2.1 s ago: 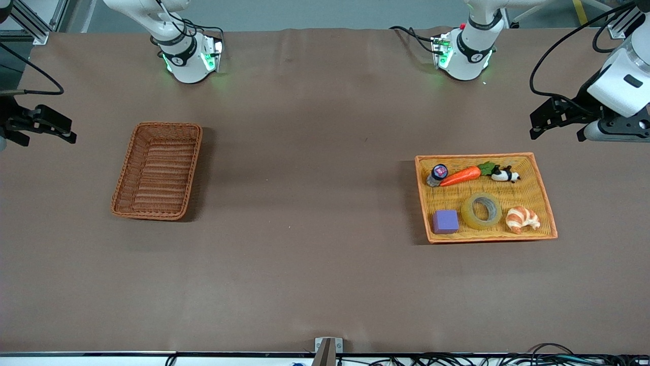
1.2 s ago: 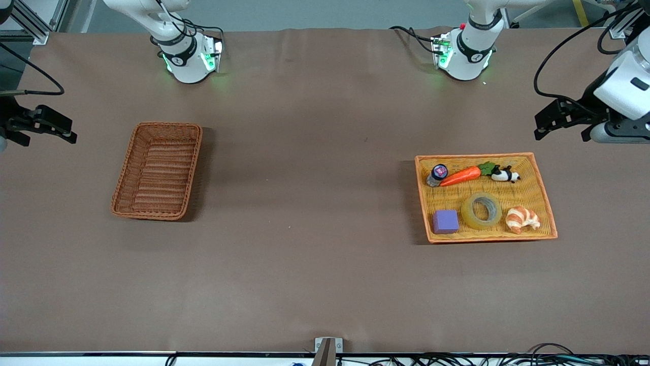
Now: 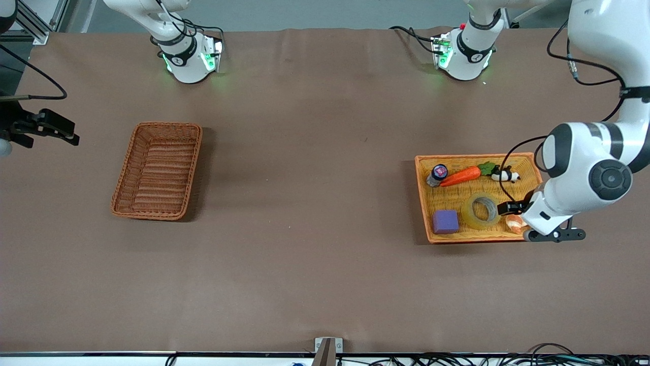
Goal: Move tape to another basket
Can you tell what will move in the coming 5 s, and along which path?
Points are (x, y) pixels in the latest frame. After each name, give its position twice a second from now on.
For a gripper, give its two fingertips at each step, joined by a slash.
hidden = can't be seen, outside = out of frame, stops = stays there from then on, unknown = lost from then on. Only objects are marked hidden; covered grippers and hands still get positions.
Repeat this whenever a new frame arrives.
yellowish tape roll: (481, 211) (481, 211) (481, 211) (481, 212) (466, 211) (380, 184) (311, 171) (287, 183) (284, 187) stops
robot's left gripper: (503, 212)/(532, 211) (486, 213)/(511, 210) (484, 211)/(502, 209) (493, 212)/(499, 211) (480, 212)/(487, 212) (387, 180)/(394, 180) (316, 167)/(322, 168) (294, 182)/(303, 183) (296, 184)/(324, 185) (367, 192)/(401, 190) (452, 192)/(490, 187)
robot's right gripper: (33, 144)/(76, 141) (33, 144)/(76, 141) (33, 144)/(75, 141) (32, 143)/(75, 141) (32, 143)/(75, 141) (32, 143)/(75, 141) (32, 143)/(74, 141) (33, 144)/(75, 142) (41, 150)/(82, 147) (148, 178)/(185, 172) (243, 189)/(274, 186)

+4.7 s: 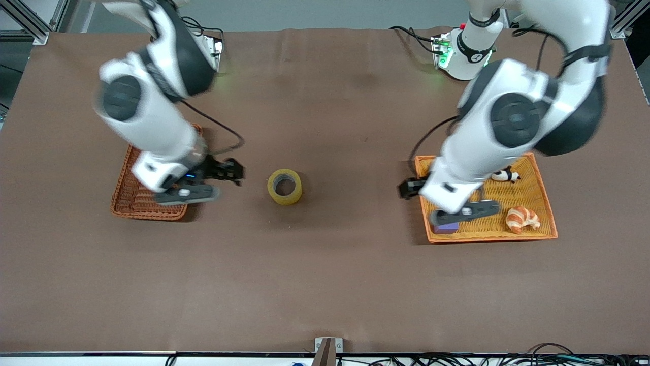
yellowish tape roll: (284, 187) (284, 187) (284, 187) (284, 187) (282, 188) (252, 186) (161, 175) stops
robot's left gripper: (406, 195)/(442, 189) (479, 175)/(519, 172) (512, 152)/(552, 150) (523, 151)/(562, 148) (524, 149)/(564, 150) (528, 148)/(569, 149) (529, 148)/(570, 149) (530, 146)/(571, 147) stops
robot's right gripper: (202, 186)/(236, 182) (256, 189)/(284, 184) (259, 192)/(285, 186) (260, 192)/(284, 187) (268, 193)/(274, 192) (249, 190)/(255, 190) (141, 176)/(149, 176) (126, 170)/(133, 170) (142, 170)/(148, 170) (124, 175)/(145, 175) (68, 169)/(103, 170)

